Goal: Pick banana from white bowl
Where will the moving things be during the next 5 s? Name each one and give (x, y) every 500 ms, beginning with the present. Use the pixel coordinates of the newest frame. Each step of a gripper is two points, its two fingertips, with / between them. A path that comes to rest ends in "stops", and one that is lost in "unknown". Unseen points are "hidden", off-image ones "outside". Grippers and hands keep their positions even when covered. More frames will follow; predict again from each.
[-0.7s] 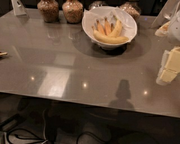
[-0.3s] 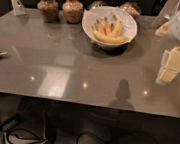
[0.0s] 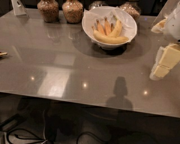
robot gripper: (154, 77)/(152, 30) (138, 65)/(142, 23) (128, 57)/(133, 21) (120, 51)/(125, 21) (112, 46)/(118, 21) (109, 47)/(115, 22) (105, 49)/(112, 26) (102, 46)/(109, 29) (100, 44)/(107, 30) (98, 42)/(105, 30) (97, 42)/(103, 30)

